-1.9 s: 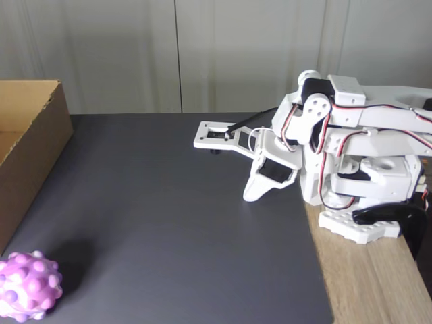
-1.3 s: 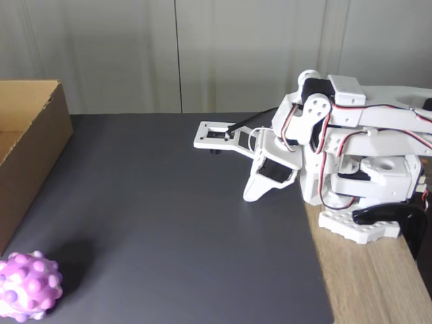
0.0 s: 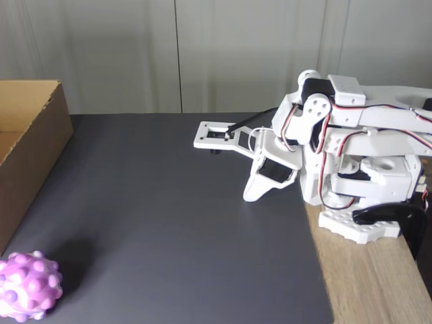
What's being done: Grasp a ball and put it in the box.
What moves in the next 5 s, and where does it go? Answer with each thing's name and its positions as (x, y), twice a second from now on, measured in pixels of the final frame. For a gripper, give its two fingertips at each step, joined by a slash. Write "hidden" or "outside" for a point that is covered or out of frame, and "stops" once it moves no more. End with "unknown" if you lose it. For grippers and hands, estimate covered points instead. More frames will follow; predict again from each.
gripper: (161, 117)/(161, 118) (161, 117)/(161, 118) (161, 117)/(161, 118) (161, 117)/(161, 117) (158, 108)/(158, 108) (140, 70)/(140, 70) (16, 15)/(16, 15) outside outside outside outside

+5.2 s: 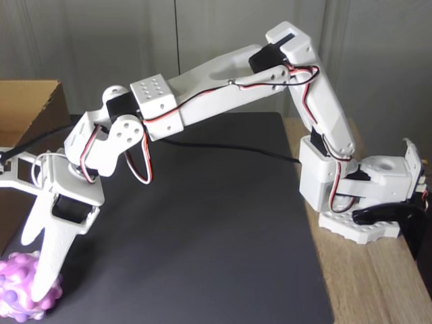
pink bumpy ball: (28, 286) (27, 286) (26, 286) (21, 250) (10, 182) hidden hidden hidden hidden hidden hidden

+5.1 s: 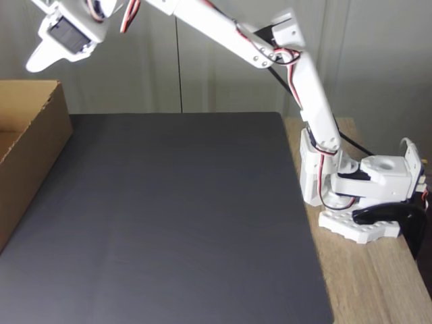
gripper: outside outside outside outside outside (167, 16)/(167, 16) (163, 54)/(163, 54) (162, 82)/(162, 82) (167, 100)/(167, 100) stops

